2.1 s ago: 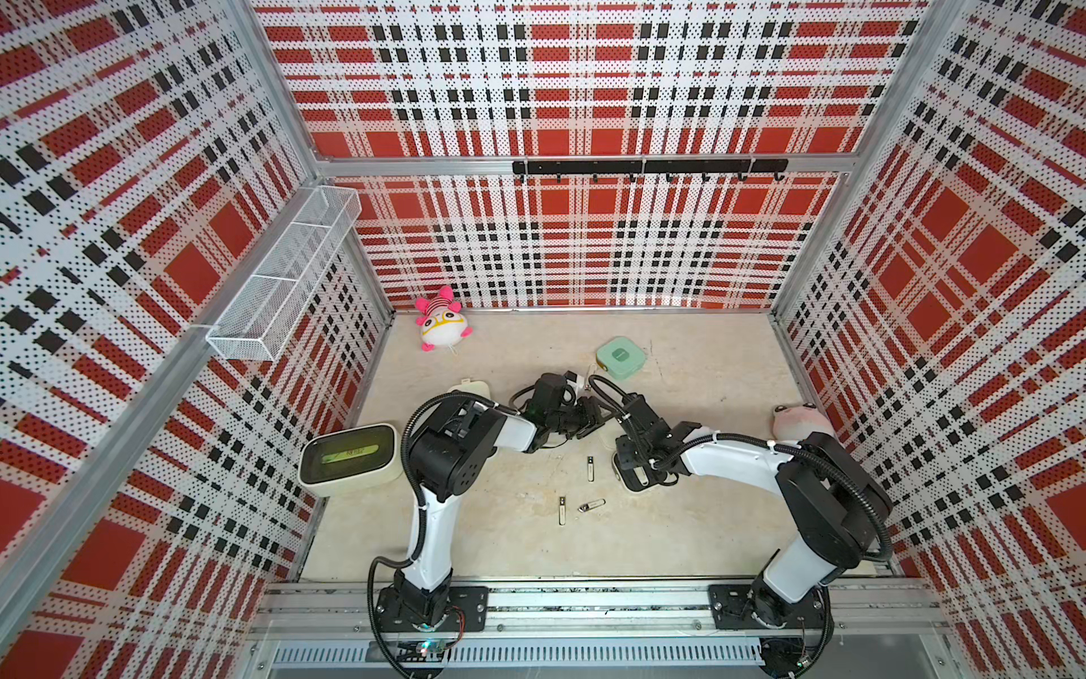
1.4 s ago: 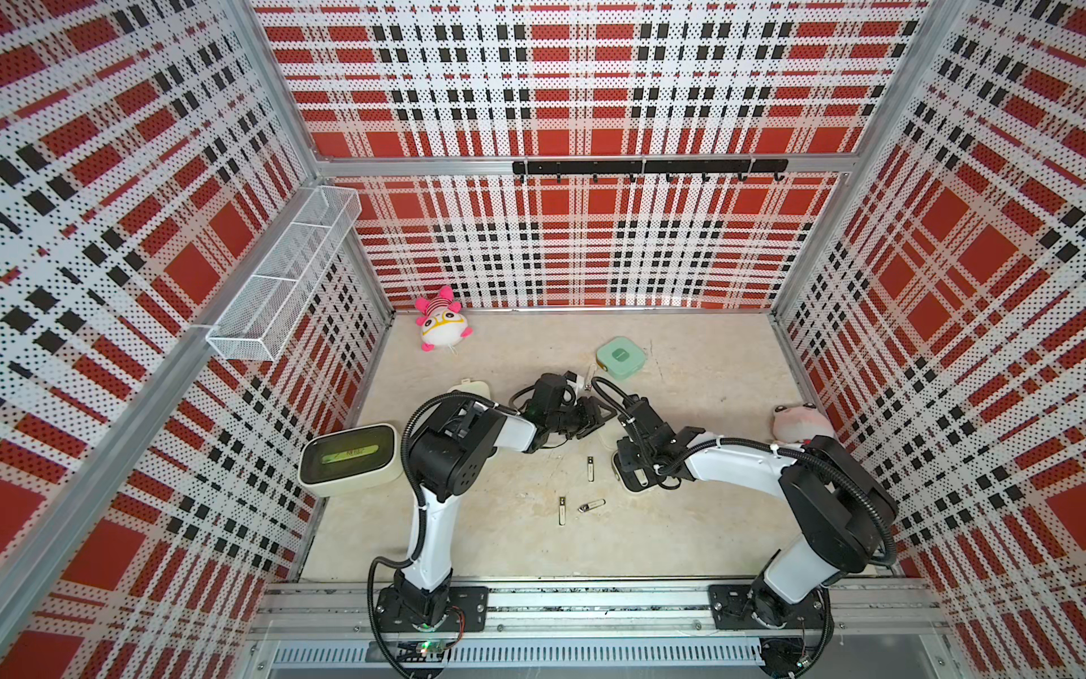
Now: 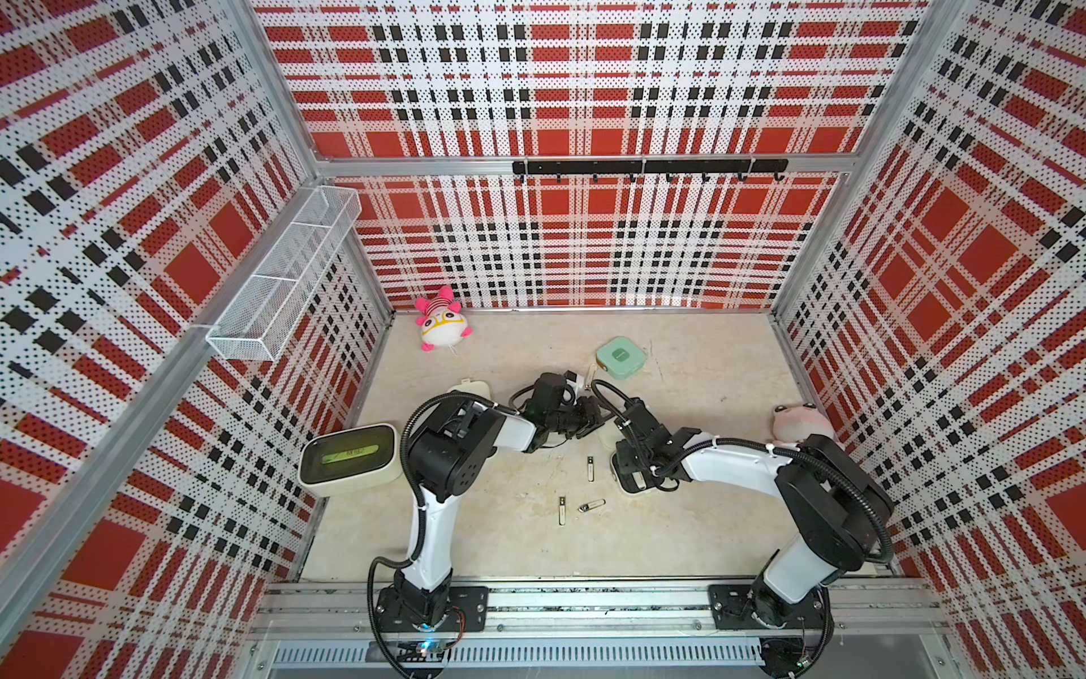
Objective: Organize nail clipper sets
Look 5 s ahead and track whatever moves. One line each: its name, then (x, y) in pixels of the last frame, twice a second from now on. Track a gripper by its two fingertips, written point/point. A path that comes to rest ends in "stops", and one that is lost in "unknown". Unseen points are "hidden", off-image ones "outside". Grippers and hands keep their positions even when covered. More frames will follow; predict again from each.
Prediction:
robot's left gripper: (603, 421)/(616, 412) (599, 396)/(611, 386) (548, 374)/(563, 364) (515, 399)/(531, 387) (516, 398)/(532, 386) (519, 398)/(535, 386) (519, 397)/(535, 386) (520, 398)/(536, 386) (525, 400)/(541, 388) (530, 401)/(546, 390) (548, 406)/(564, 396)
robot's right gripper: (624, 456)/(631, 455) (614, 450)/(630, 447) (593, 465)/(617, 453) (577, 506)/(602, 482) (587, 519)/(607, 496) (585, 516)/(604, 494) (583, 501)/(594, 490) (578, 496)/(585, 489) (577, 497)/(585, 489) (581, 494)/(584, 491) (596, 484)/(600, 481)

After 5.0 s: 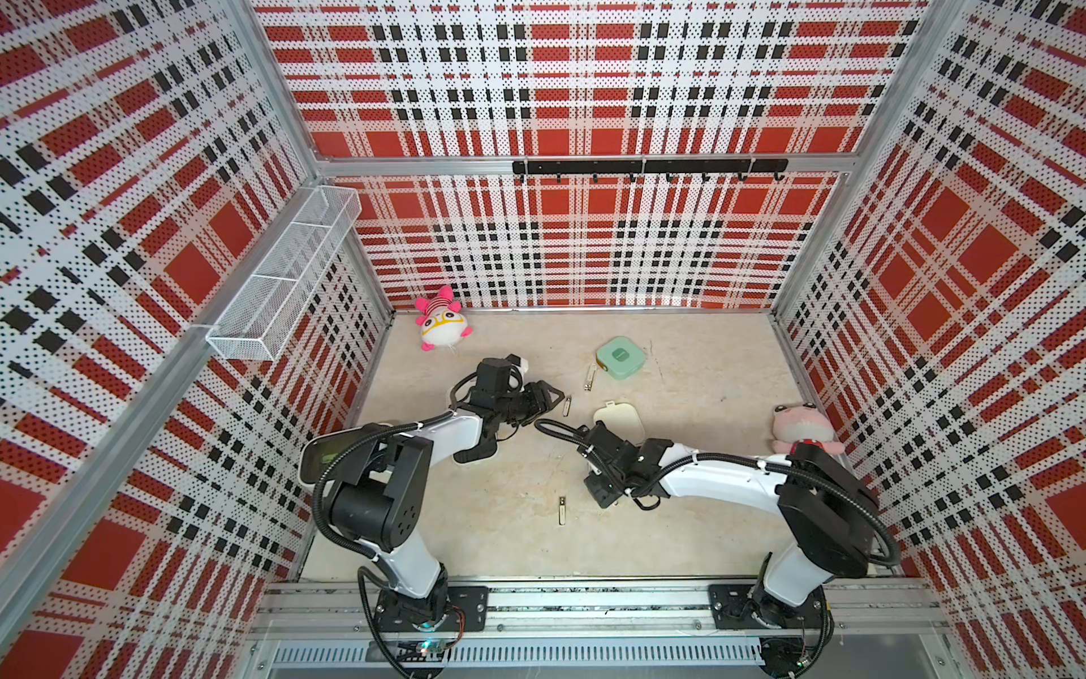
robot's left gripper: (548, 406)/(564, 396) (600, 407)/(618, 400) (611, 420)/(627, 412) (610, 417)/(626, 409) (606, 423)/(622, 415) stops
robot's right gripper: (596, 484)/(600, 481) (637, 458)/(641, 456) (635, 448)/(640, 446) (635, 454)/(639, 452) (636, 456)/(640, 455) (637, 459)/(642, 458) (636, 460)/(645, 458) (635, 457)/(646, 454) (635, 452)/(640, 451) (639, 461)/(643, 460) (642, 465)/(645, 464)

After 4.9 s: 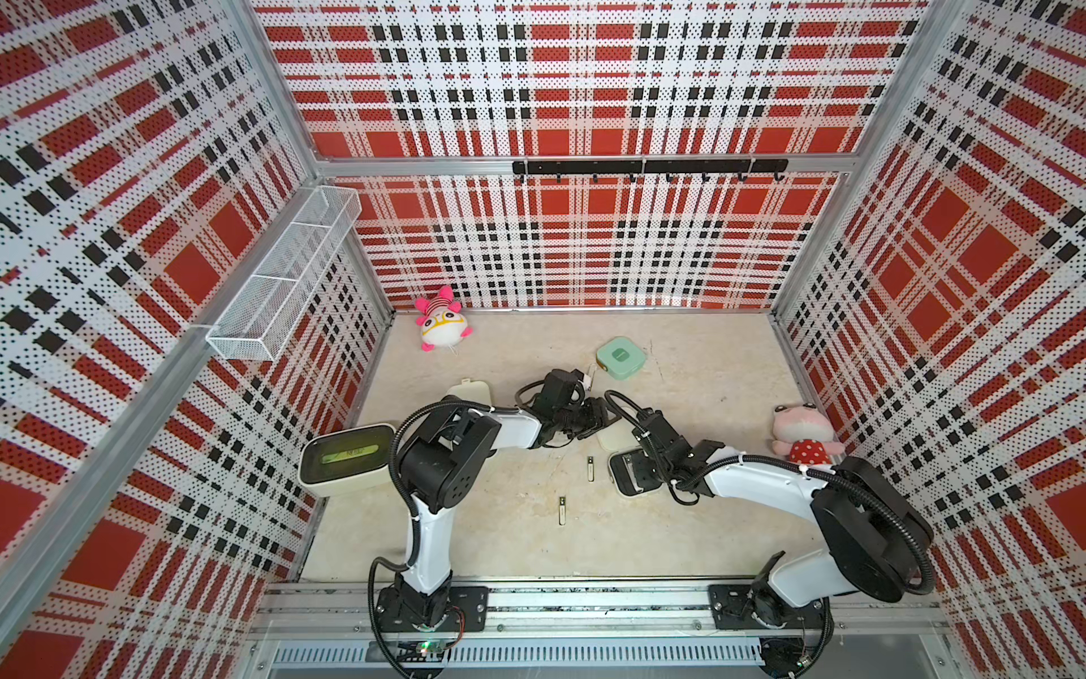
robot's left gripper: (604, 424)/(620, 415) (596, 409)/(612, 401) (494, 386)/(511, 371) (473, 397)/(488, 381) (476, 396)/(491, 380) (480, 396)/(494, 380) (487, 397)/(502, 382) (538, 393)/(555, 382) (609, 410)/(628, 404) (608, 423)/(625, 416) (603, 422)/(619, 414)
robot's right gripper: (642, 465)/(645, 464) (631, 456)/(643, 454) (552, 459)/(576, 451) (538, 489)/(561, 481) (547, 499)/(565, 494) (553, 507)/(567, 504) (557, 505)/(563, 503) (593, 483)/(597, 482) (651, 455)/(656, 455) stops

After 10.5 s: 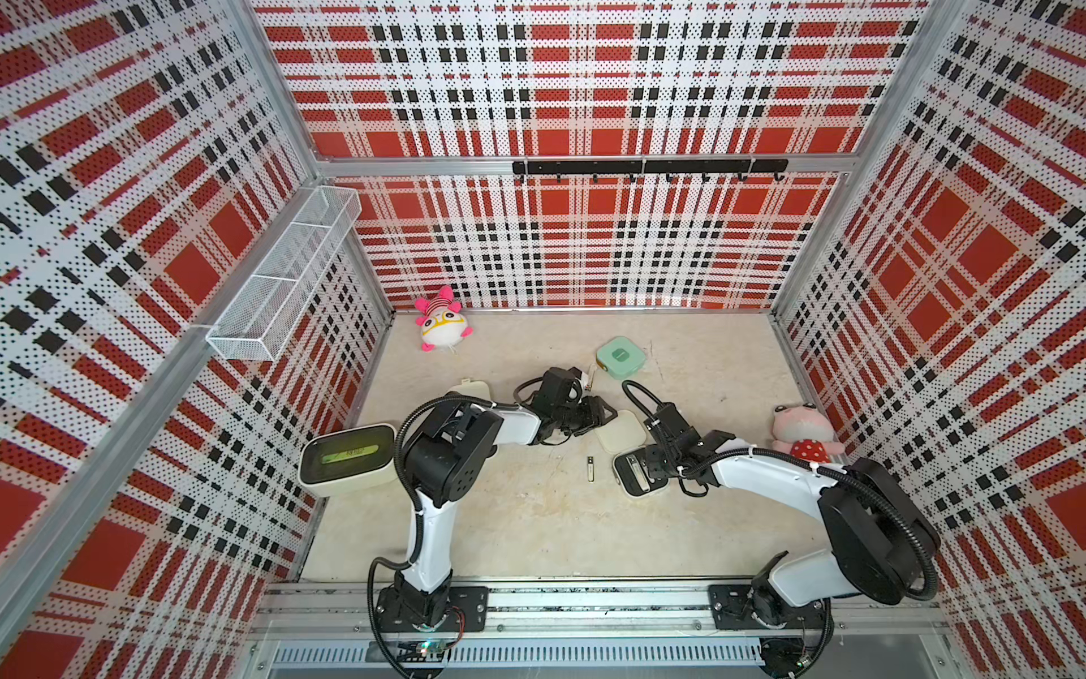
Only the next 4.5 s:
cream nail clipper: (640, 477) (639, 478) (639, 478) (638, 479) (638, 479) (638, 479) (637, 478) (636, 472) (634, 461) (631, 446)
cream and silver nail clipper: (650, 474) (649, 474) (648, 474) (646, 474) (646, 474) (646, 474) (646, 474) hidden (643, 457) (640, 441)
robot's left gripper: (600, 421)/(616, 414) (600, 421)/(616, 414) (597, 413)/(615, 405) (576, 408)/(595, 398) (581, 408)/(599, 398) (588, 417)/(605, 408) (591, 420)/(607, 411) (606, 417)/(620, 411) (614, 405)/(626, 400) (621, 411)/(630, 405)
robot's right gripper: (654, 461)/(665, 460) (656, 461)/(663, 461) (657, 464)/(663, 464) (651, 461)/(664, 461) (651, 463)/(663, 463) (651, 464)/(664, 465) (646, 492)/(654, 492) (647, 501)/(655, 502) (648, 484)/(655, 486) (650, 463)/(657, 466)

